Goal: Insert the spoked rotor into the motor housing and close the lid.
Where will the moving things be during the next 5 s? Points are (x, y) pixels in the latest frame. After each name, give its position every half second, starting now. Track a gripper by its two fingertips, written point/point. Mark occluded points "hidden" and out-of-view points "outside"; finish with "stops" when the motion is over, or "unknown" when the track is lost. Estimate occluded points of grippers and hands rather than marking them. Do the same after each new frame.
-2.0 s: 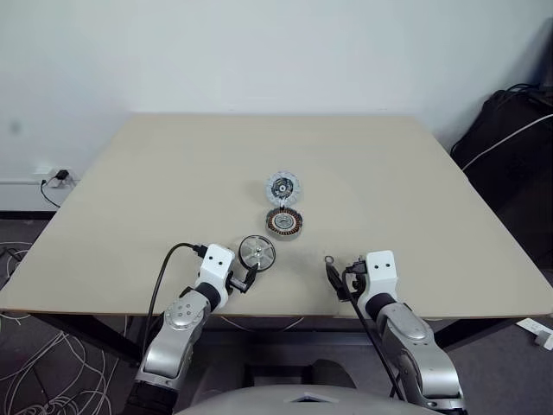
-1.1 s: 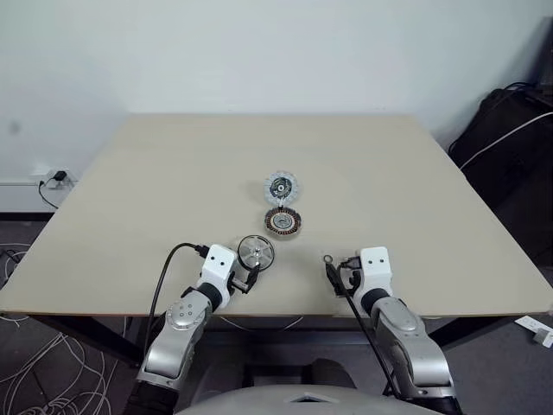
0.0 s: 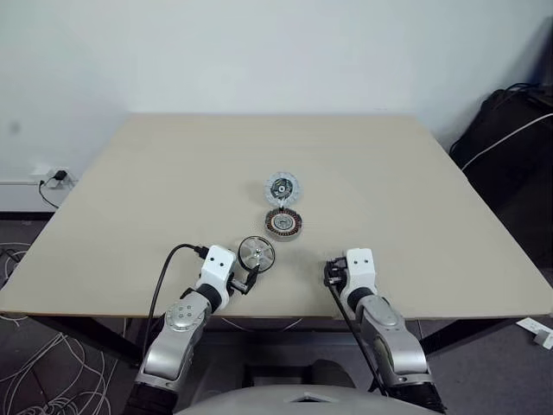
right gripper: (327, 264)/(333, 260) (291, 231)/(298, 226) (280, 226)/(287, 221) (275, 223)/(281, 218) (269, 220)/(276, 215) (269, 220)/(276, 216) (265, 217)/(277, 211) (264, 219)/(276, 212) (264, 219)/(276, 212) (263, 224)/(274, 215) (266, 218)/(278, 212)

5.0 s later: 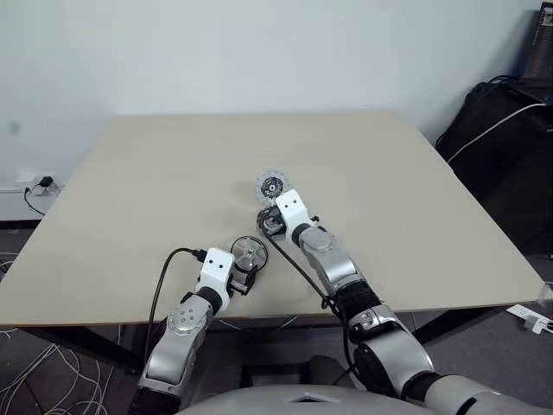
small metal bearing ring: hidden hidden hidden (275, 221) (275, 221) hidden hidden hidden (302, 239) (306, 250) hidden
motor housing with copper coils: (275, 223) (275, 223) (275, 223) (275, 223) (275, 223) (276, 222) (281, 220) (290, 224) (303, 241) (307, 251) (307, 251)
motor lid with circuit board: (272, 188) (272, 188) (272, 188) (272, 188) (272, 188) (272, 188) (285, 185) (288, 188) (300, 203) (306, 212) (307, 212)
right gripper: (266, 218)/(278, 212) (264, 223)/(275, 215) (268, 226)/(279, 217) (274, 232)/(289, 219) (270, 240)/(291, 219) (269, 233)/(289, 213) (270, 232)/(289, 211) (283, 237)/(299, 215) (298, 255)/(315, 232) (295, 259)/(316, 238) (291, 254)/(314, 240)

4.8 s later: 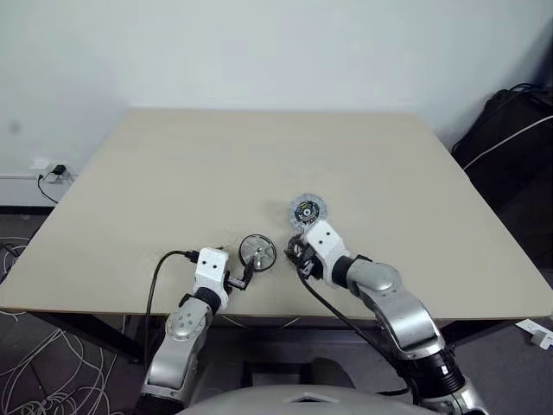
spoked rotor: (257, 253) (257, 253) (258, 252) (265, 245) (272, 238) (284, 237) (303, 240) (307, 240) stops
left gripper: (254, 256)/(222, 247) (257, 253)/(229, 252) (258, 248)/(236, 252) (262, 240)/(247, 244) (266, 233)/(258, 237) (279, 230)/(275, 235) (307, 229)/(303, 237) (321, 225)/(315, 233) (324, 227)/(317, 235) (322, 234)/(316, 240) (295, 230)/(290, 240)
right gripper: (285, 251)/(312, 235) (299, 260)/(317, 248) (308, 267)/(322, 257) (315, 269)/(328, 261) (322, 272)/(335, 264) (327, 276)/(340, 270) (330, 281)/(344, 275) (332, 281)/(346, 275) (333, 274)/(347, 269) (333, 265)/(347, 260) (319, 257)/(334, 251)

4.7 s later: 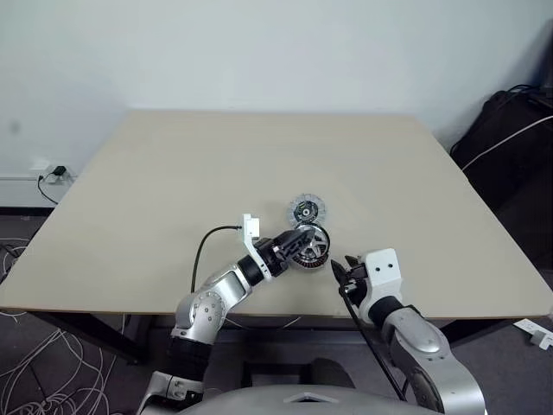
spoked rotor: (310, 242) (308, 242) (306, 241) (306, 241) (305, 241) (297, 225) (287, 220) (292, 217) (296, 216) (295, 214) (296, 211)
left gripper: (314, 230)/(308, 241) (283, 230)/(278, 239) (251, 230)/(247, 238) (253, 232)/(250, 239) (254, 232)/(251, 239) (258, 232)/(255, 239) (268, 238)/(261, 241) (273, 245)/(261, 242) (279, 245)/(264, 237) (297, 236)/(281, 223) (294, 227)/(276, 219)
right gripper: (331, 259)/(346, 255) (311, 255)/(326, 249) (291, 251)/(306, 243) (290, 250)/(303, 243) (292, 246)/(298, 242) (286, 233)/(293, 232) (278, 219)/(285, 218) (287, 211)/(294, 209) (294, 207)/(301, 204) stops

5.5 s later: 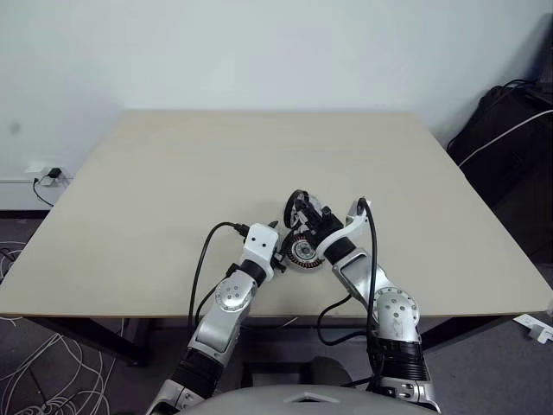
spoked rotor: (296, 210) (295, 210) (294, 211) (292, 210) (291, 208) (290, 207) (302, 223) (307, 234) (313, 242) (312, 244) (309, 247)
left gripper: (295, 228)/(277, 221) (295, 227)/(277, 220) (296, 225)/(277, 219) (289, 224)/(279, 219) (286, 222)/(280, 217) (285, 221)/(280, 217) (291, 230)/(286, 226) (293, 237)/(292, 232) (299, 243)/(297, 237) (300, 245)/(297, 237) (296, 251)/(293, 233)
right gripper: (295, 202)/(302, 200) (294, 202)/(301, 200) (293, 202)/(300, 200) (291, 202)/(299, 199) (290, 202)/(301, 197) (295, 209)/(306, 202) (324, 223)/(330, 220) (335, 227)/(338, 225) stops

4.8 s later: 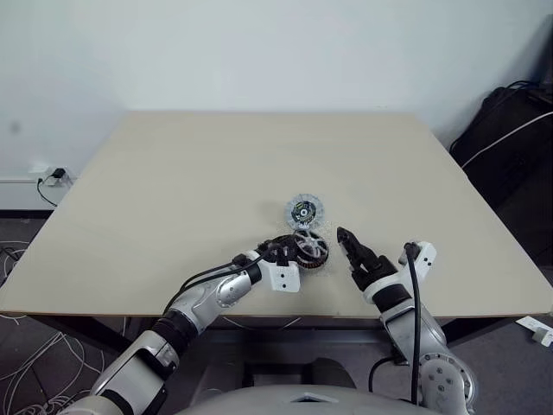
spoked rotor: (309, 246) (308, 248) (307, 250) (305, 251) (305, 251) (305, 251) (306, 251) (306, 251) (308, 249) (305, 252) (299, 254)
motor lid with circuit board: (303, 212) (303, 212) (303, 212) (303, 212) (303, 212) (303, 212) (303, 212) (303, 212) (319, 213) (333, 225) (336, 236)
left gripper: (299, 248)/(295, 236) (292, 256)/(290, 229) (289, 242)/(269, 215) (271, 248)/(263, 240) (269, 255)/(266, 252) (276, 257)/(273, 255) (280, 259)/(277, 256) stops
right gripper: (338, 229)/(341, 227) (337, 228)/(341, 225) (330, 227)/(349, 232) (309, 237)/(325, 236) (305, 245)/(321, 238) (305, 261)/(323, 242) (308, 273)/(324, 244) (308, 272)/(320, 239) (306, 268)/(318, 235) (296, 267)/(314, 238) (285, 265)/(308, 240)

